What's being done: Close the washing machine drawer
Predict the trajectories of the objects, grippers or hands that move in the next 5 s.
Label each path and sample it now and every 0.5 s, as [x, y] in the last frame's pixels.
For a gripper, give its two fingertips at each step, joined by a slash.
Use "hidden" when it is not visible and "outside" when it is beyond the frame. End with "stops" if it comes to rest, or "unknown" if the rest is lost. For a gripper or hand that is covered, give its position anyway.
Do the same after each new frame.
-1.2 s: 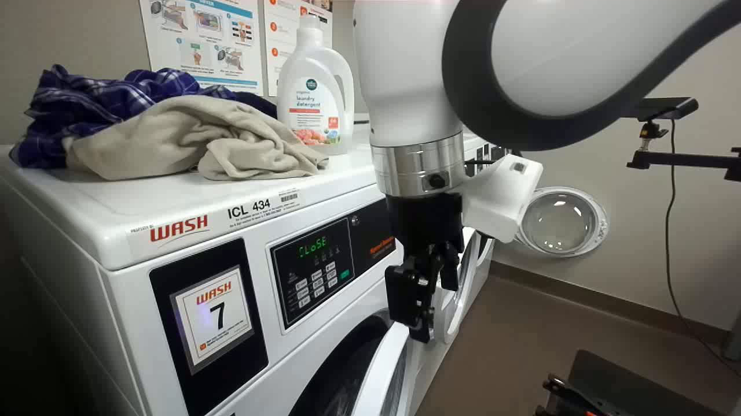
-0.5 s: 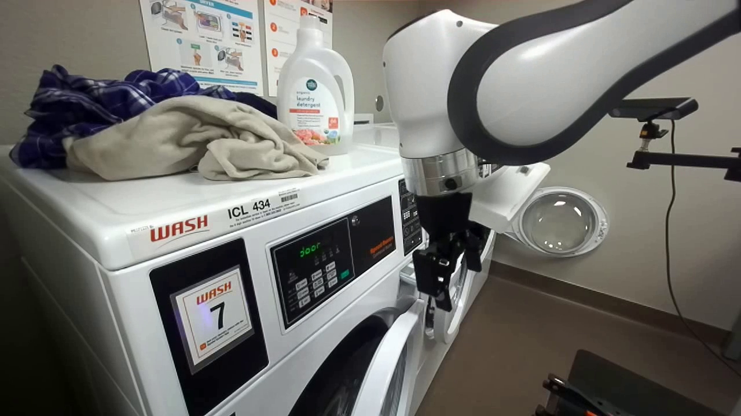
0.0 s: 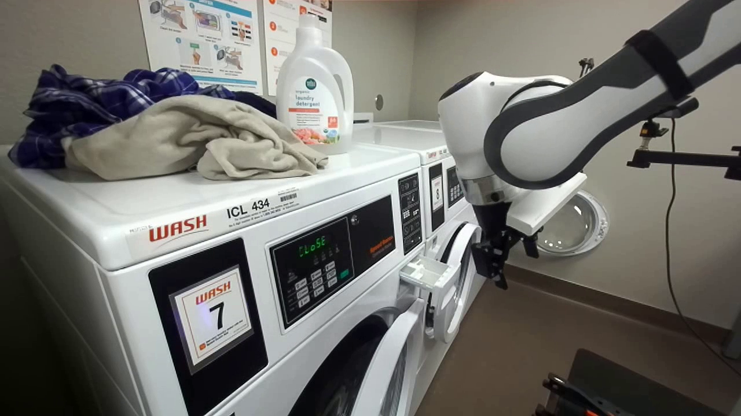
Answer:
white detergent drawer: [428, 275] [428, 275] [428, 275] [428, 275] [425, 275] [416, 275] [410, 274] stops
gripper: [529, 258]/[501, 286] [546, 261]/[515, 286] [544, 273]/[511, 293] [527, 278]/[494, 293] [495, 284]/[462, 297] [466, 281]/[435, 292] [454, 274]/[424, 284] [451, 279]/[420, 288] [449, 245]/[415, 257] [438, 212]/[401, 226] [441, 189]/[402, 203]

